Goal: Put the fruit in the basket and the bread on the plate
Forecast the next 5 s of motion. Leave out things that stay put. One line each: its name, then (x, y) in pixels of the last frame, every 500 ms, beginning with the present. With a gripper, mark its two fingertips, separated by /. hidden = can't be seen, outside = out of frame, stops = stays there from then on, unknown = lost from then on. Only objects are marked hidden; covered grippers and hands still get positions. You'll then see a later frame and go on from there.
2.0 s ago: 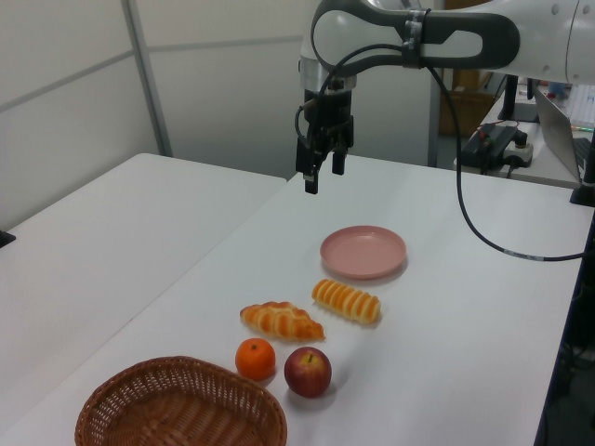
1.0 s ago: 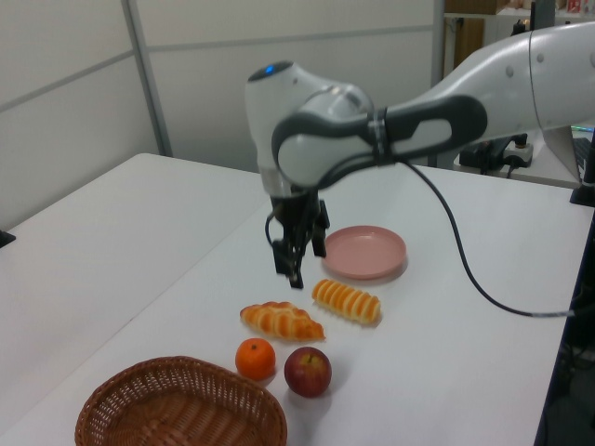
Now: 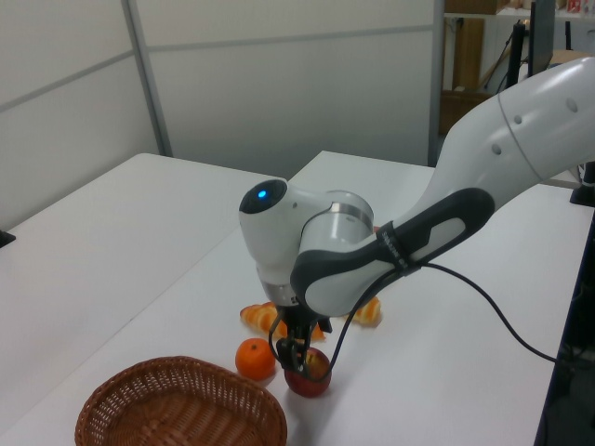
red apple: (308, 372) (305, 372) (290, 346) (266, 314) (241, 390) (200, 436) (126, 440) hidden hidden (175, 444) (184, 444)
gripper: (326, 330)/(305, 369) (325, 358)/(304, 400) (314, 351)/(294, 388) (282, 290)/(253, 322) (269, 374)/(240, 415) (263, 377)/(231, 422) (280, 328)/(245, 365) (301, 279)/(265, 304) (309, 281)/(286, 311) (307, 303)/(287, 334) (302, 318)/(285, 344)

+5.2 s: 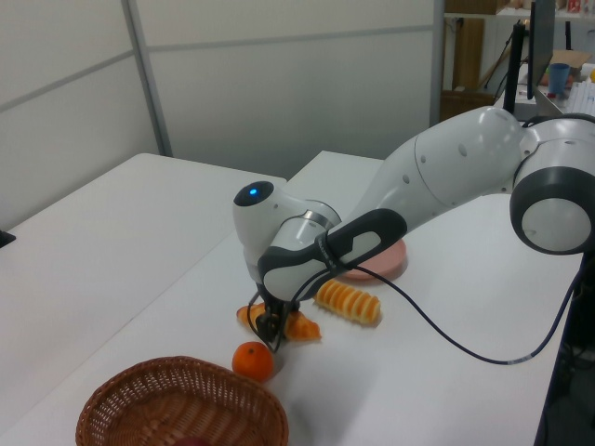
red apple: (192, 444) (186, 444) (182, 444) (181, 444) (179, 444) (179, 444) (179, 444) (179, 444) (179, 444) (180, 444) (189, 400)
croissant: (278, 321) (288, 253) (348, 233) (355, 240) (361, 240) stops
gripper: (296, 319)/(283, 337) (303, 256)/(293, 265) (361, 235)/(352, 242) (372, 243)/(359, 257) (380, 214)/(362, 238) (364, 226)/(346, 252) (315, 277)/(293, 308) (284, 330)/(260, 365) (274, 337)/(250, 373) (269, 336)/(246, 372) (267, 339)/(248, 370)

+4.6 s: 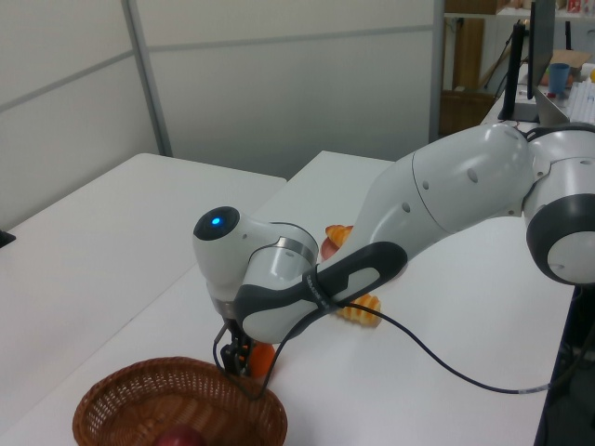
red apple: (180, 444) (192, 387) (156, 431) (140, 444) stops
orange: (256, 358) (256, 358) (246, 345) (243, 316) (232, 383) (227, 415) (224, 430) stops
striped bread roll: (346, 303) (346, 303) (346, 301) (346, 301) (346, 301) (346, 301) (346, 301) (346, 301) (346, 301) (347, 301) (344, 283)
brown wicker basket: (179, 420) (179, 412) (177, 428) stops
gripper: (269, 336)/(247, 371) (267, 339)/(248, 370) (259, 330)/(237, 360) (257, 301)/(232, 330) (246, 361)/(221, 397) (248, 371)/(218, 417) (273, 307)/(242, 342) (334, 266)/(311, 296) (348, 278)/(325, 306) (354, 287)/(332, 316) (354, 289)/(341, 304)

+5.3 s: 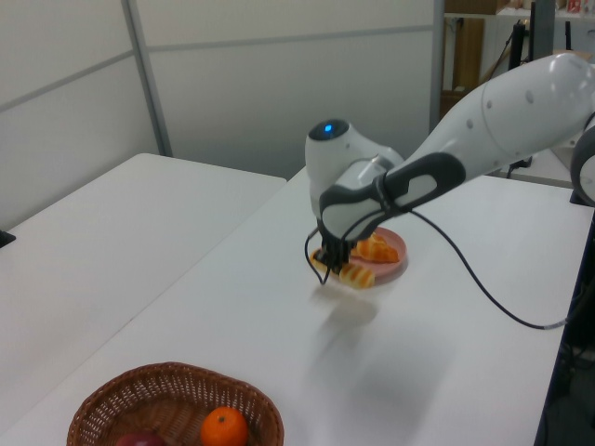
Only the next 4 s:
striped bread roll: (342, 269) (368, 232) (363, 252) (358, 253) stops
gripper: (345, 264)/(340, 269) (370, 228)/(365, 233) (367, 248)/(360, 256) (369, 235)/(351, 256) (367, 213)/(344, 237) (348, 244)/(327, 272) (351, 231)/(328, 258) (358, 218)/(334, 243) (358, 217)/(334, 243)

